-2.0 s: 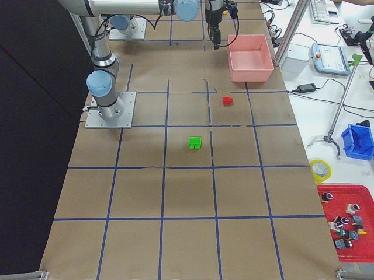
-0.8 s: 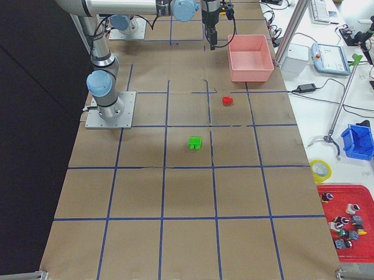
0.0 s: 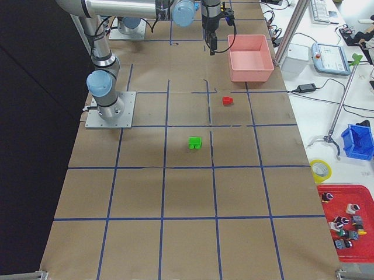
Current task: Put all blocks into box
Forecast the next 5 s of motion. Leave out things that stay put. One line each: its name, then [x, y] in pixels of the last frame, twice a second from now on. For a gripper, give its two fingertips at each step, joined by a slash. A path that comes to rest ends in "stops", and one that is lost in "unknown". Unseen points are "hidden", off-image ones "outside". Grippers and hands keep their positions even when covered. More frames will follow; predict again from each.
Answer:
robot's left gripper: outside outside outside outside [198, 1]/[195, 6] [196, 4]/[194, 9] [195, 6]/[192, 11] [194, 7]/[191, 12] [193, 9]/[192, 11] [193, 8]/[193, 9] [195, 6]/[194, 7]
robot's right gripper: [209, 44]/[212, 55] [212, 55]/[216, 67] [212, 81]/[218, 95] [205, 103]/[209, 118] [200, 119]/[201, 134] [202, 128]/[202, 142] [202, 131]/[202, 146] [198, 134]/[198, 148] [196, 135]/[195, 150] [195, 138]/[194, 150] [194, 140]/[194, 150]

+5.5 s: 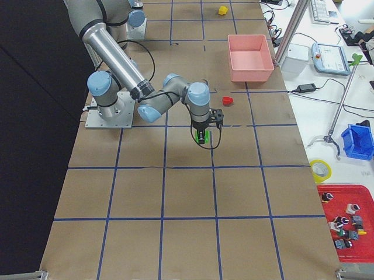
green block: [202, 136] [210, 115] [218, 93] [227, 71] [232, 60] [237, 49] [240, 49] [242, 55] [244, 62] [244, 64] [243, 65]
blue block: hidden hidden hidden [245, 26] [245, 36] [245, 47] [245, 51] stops
robot's left gripper: outside outside [239, 9]/[240, 10] [243, 30]/[244, 31] [244, 42]/[244, 43] [244, 39]/[248, 43] [245, 14]/[250, 19] outside outside outside outside
robot's right gripper: [201, 133]/[201, 143] [217, 112]/[220, 122] [223, 89]/[226, 99] [225, 70]/[227, 79] [230, 56]/[232, 65] [236, 45]/[238, 55] [244, 34]/[246, 44] [248, 34]/[251, 43] [247, 37]/[252, 47] [248, 37]/[254, 49] [246, 47]/[251, 58]

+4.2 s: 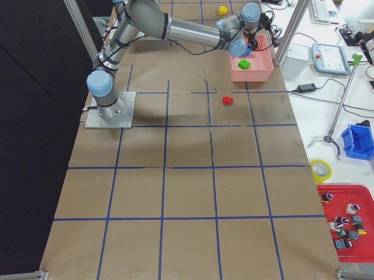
red block: [227, 101] [227, 101] [227, 101] [227, 101] [227, 101] [227, 101] [227, 101] [228, 100] [229, 98] [231, 96] [239, 81]
yellow block: [223, 10] hidden hidden [223, 10] [223, 10] [223, 10] [223, 10] [225, 9] [227, 5] [230, 1] hidden
robot's left gripper: outside outside outside [219, 1]/[229, 3] [220, 8]/[230, 9] [219, 11]/[230, 12] [219, 11]/[229, 13] [221, 14]/[227, 14] [222, 12]/[229, 13] [227, 2]/[234, 2] outside
robot's right gripper: [246, 36]/[252, 48] [248, 39]/[254, 52] [244, 54]/[249, 66] [240, 72]/[245, 83] [231, 88]/[234, 99] [224, 95]/[226, 107] [224, 96]/[226, 107] [225, 95]/[227, 105] [225, 99]/[226, 103] [229, 94]/[230, 99] [239, 75]/[240, 80]

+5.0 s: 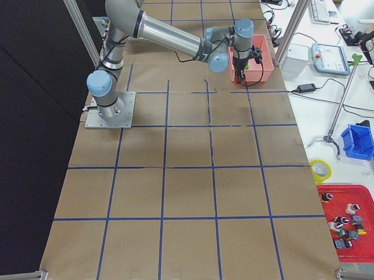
red block: [240, 79] [242, 73] [244, 67] [247, 60] [255, 64] [261, 67] stops
yellow block: hidden hidden hidden [240, 7] hidden hidden hidden [248, 60] stops
robot's left gripper: outside outside [237, 2]/[243, 4] [238, 9]/[242, 12] [238, 16]/[242, 19] [239, 31]/[243, 35] [244, 42]/[248, 46] [246, 33]/[251, 40] [238, 7]/[242, 13] outside/[219, 3] outside/[203, 0]
robot's right gripper: [239, 73]/[241, 78] [244, 52]/[245, 57] [248, 42]/[249, 47] [248, 38]/[251, 51] [251, 41]/[255, 54] [256, 54]/[261, 67] [246, 53]/[251, 66] [221, 42]/[225, 54] [201, 40]/[204, 51] [195, 44]/[198, 55] [194, 43]/[197, 54]

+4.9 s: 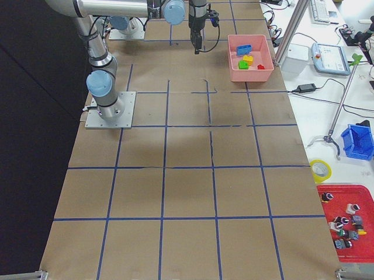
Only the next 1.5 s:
robot's left gripper: outside/[206, 1] outside outside outside

